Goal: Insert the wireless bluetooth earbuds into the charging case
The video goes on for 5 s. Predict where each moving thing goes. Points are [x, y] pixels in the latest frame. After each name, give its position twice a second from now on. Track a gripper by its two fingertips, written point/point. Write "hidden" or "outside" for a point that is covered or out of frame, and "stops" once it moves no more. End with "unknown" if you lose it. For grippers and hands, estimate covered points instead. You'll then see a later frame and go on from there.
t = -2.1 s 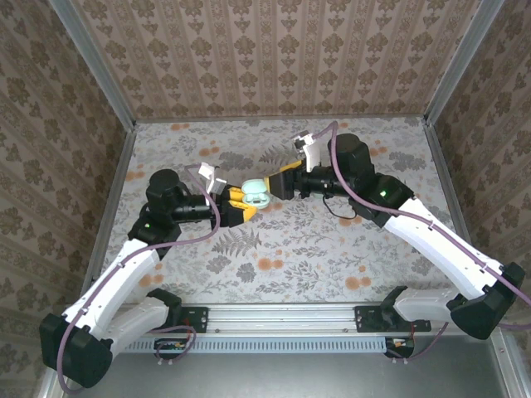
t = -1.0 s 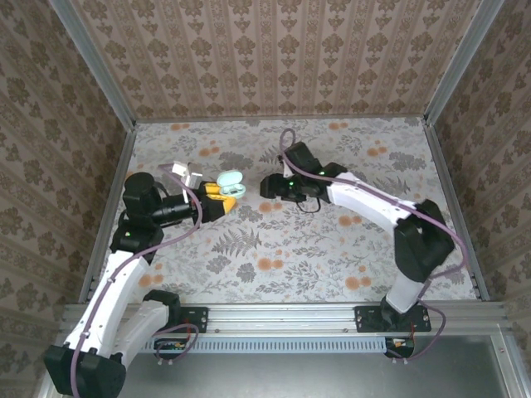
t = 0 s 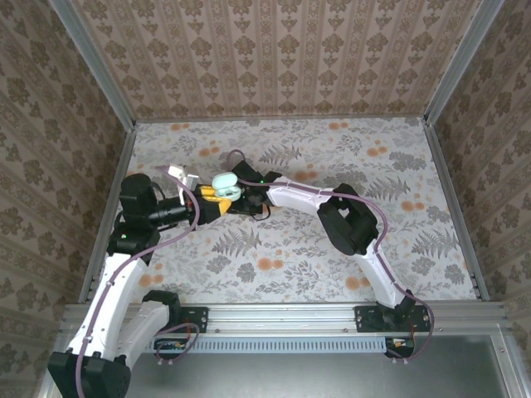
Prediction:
mint green charging case: [227, 187] [226, 188] [225, 189] [229, 192] [248, 199] [261, 199] [268, 202] stops
robot's left gripper: [226, 195]/[229, 201] [225, 195]/[228, 201] [224, 195]/[227, 201] [227, 199]/[229, 205] [248, 206]/[251, 213] [261, 205]/[263, 212] [266, 208]/[269, 216] stops
robot's right gripper: [232, 210]/[240, 211] [231, 210]/[239, 210] [234, 213]/[240, 213] [258, 213]/[263, 213] [287, 210]/[291, 211] [298, 203]/[301, 203] [293, 201]/[296, 201] [275, 202]/[278, 201] [271, 201]/[274, 201] [266, 204]/[269, 203] [264, 205]/[269, 204]

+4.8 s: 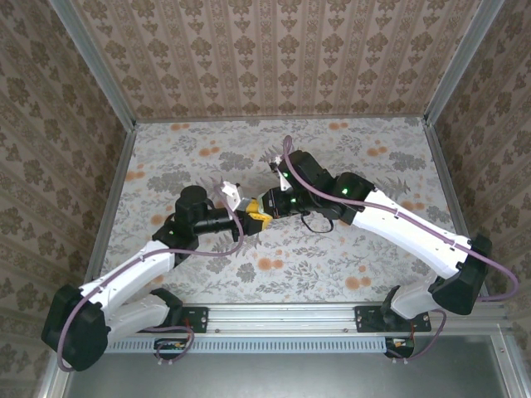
mint green charging case: [267, 204] hidden [259, 197] [253, 199] [243, 202] [233, 205] [229, 206] stops
first small wireless earbud: hidden hidden [254, 201] [248, 203] [239, 206] [230, 210] [227, 212] stops
robot's left gripper: [267, 209]/[270, 217] [266, 209]/[269, 217] [263, 207]/[267, 215] [245, 198]/[249, 206] [234, 204]/[239, 211] [228, 210]/[234, 217] stops
robot's right gripper: [265, 205]/[269, 204] [260, 207]/[271, 205] [259, 200]/[272, 198] [276, 186]/[290, 184] [285, 200]/[298, 200] [266, 203]/[278, 203] [265, 199]/[274, 197] [262, 192]/[271, 191] [265, 194]/[274, 192] [276, 210]/[286, 209] [274, 202]/[284, 201]

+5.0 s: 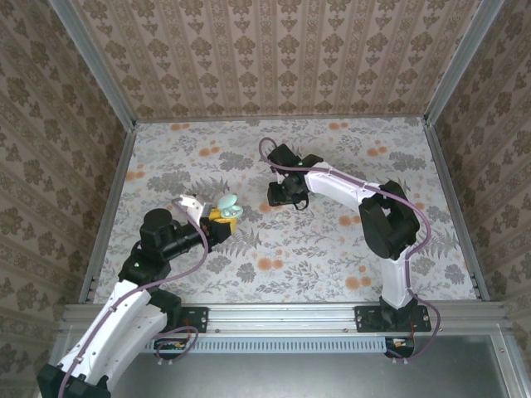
mint green charging case: [229, 206] [229, 206] [229, 207] [228, 207] [228, 207] [228, 207] [228, 207] [230, 208] [238, 206] [247, 204] [256, 202]
first small wireless earbud: [227, 212] [227, 212] [226, 212] [226, 213] [226, 213] [226, 213] [226, 213] [227, 214] [235, 211] [244, 209] [252, 207]
robot's left gripper: [228, 214]/[234, 219] [228, 214]/[234, 219] [228, 214]/[234, 220] [228, 215]/[233, 220] [228, 215]/[234, 220] [228, 215]/[234, 220] [228, 215]/[234, 220] [228, 215]/[234, 220] [229, 215]/[235, 221] [240, 214]/[244, 221] [255, 207]/[259, 216]
robot's right gripper: [274, 202]/[284, 201] [279, 221]/[291, 221] [270, 217]/[281, 217] [270, 212]/[282, 211] [269, 208]/[281, 204] [271, 212]/[279, 208] [273, 214]/[279, 210] [275, 213]/[280, 210] [285, 208]/[288, 208] [291, 198]/[293, 197] [288, 204]/[289, 203]

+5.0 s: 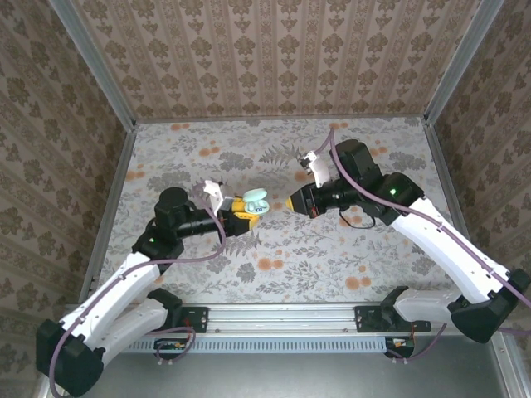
mint green charging case: [256, 202] [262, 205] [265, 206] [265, 206] [265, 206] [265, 206] [265, 206] [266, 207] [266, 208] [270, 209] [268, 205]
first small wireless earbud: [251, 206] [257, 209] [260, 210] [260, 210] [260, 210] [260, 210] [259, 210] [260, 212] [261, 213] hidden hidden
second small wireless earbud: [286, 204] [277, 207] [270, 208] [269, 209] [270, 209] [270, 208] [270, 208] [271, 209] [272, 211] hidden hidden
robot's left gripper: [254, 207]/[257, 216] [262, 210]/[265, 219] [264, 211]/[266, 220] [264, 210]/[266, 219] [264, 212]/[266, 221] [264, 211]/[266, 220] [262, 211]/[265, 220] [262, 210]/[264, 220] [264, 212]/[267, 222] [267, 209]/[270, 219] [266, 205]/[269, 214]
robot's right gripper: [289, 203]/[290, 202] [277, 206]/[278, 205] [271, 203]/[272, 203] [270, 206]/[270, 205] [270, 209]/[272, 208] [269, 208]/[274, 204] [275, 203]/[282, 199] [277, 184]/[286, 182] [262, 181]/[271, 181] [261, 191]/[270, 191] [268, 194]/[277, 196]

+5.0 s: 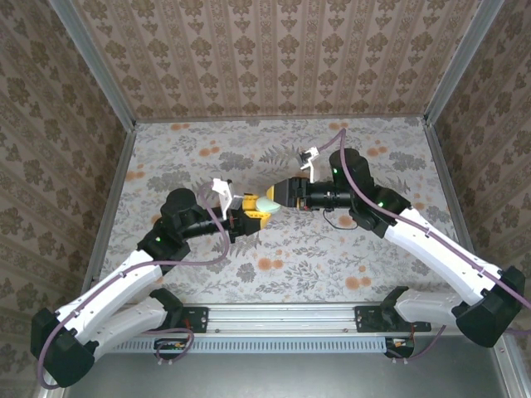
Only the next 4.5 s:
mint green charging case: [268, 205] [267, 197] [266, 195] [276, 199] [282, 234] [282, 245] [285, 246] stops
robot's left gripper: [266, 205]/[269, 214] [266, 197]/[270, 205] [259, 194]/[269, 213] [230, 199]/[250, 226] [223, 208]/[245, 231] [223, 208]/[245, 230] [218, 201]/[242, 222] [168, 177]/[201, 184] [153, 206]/[184, 204] [151, 203]/[181, 201]
robot's right gripper: [268, 194]/[277, 196] [269, 192]/[274, 196] [269, 189]/[271, 192] [280, 193]/[283, 195] [282, 229]/[286, 230] [281, 241]/[285, 242] [284, 237]/[296, 237] [306, 201]/[331, 198] [352, 189]/[384, 190] [360, 185]/[391, 188]

